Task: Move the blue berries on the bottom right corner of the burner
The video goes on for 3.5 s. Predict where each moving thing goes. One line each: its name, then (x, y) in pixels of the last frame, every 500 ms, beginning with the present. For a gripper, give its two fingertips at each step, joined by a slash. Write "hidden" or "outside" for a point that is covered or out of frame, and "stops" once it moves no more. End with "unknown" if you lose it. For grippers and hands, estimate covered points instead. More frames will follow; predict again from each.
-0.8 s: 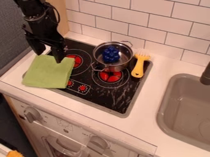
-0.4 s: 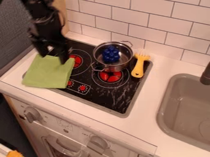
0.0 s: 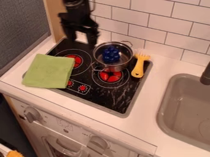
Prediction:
blue toy berries: (111, 55) (111, 55) (111, 54) (113, 53) (116, 47) (104, 30) (99, 71) (104, 97)
black robot gripper: (72, 41)/(92, 47) (90, 45)/(109, 51) (99, 51)/(118, 56) (104, 55)/(120, 59) (107, 51)/(123, 57) (96, 36)/(112, 42) (89, 76)/(104, 86) (93, 100)/(107, 113)

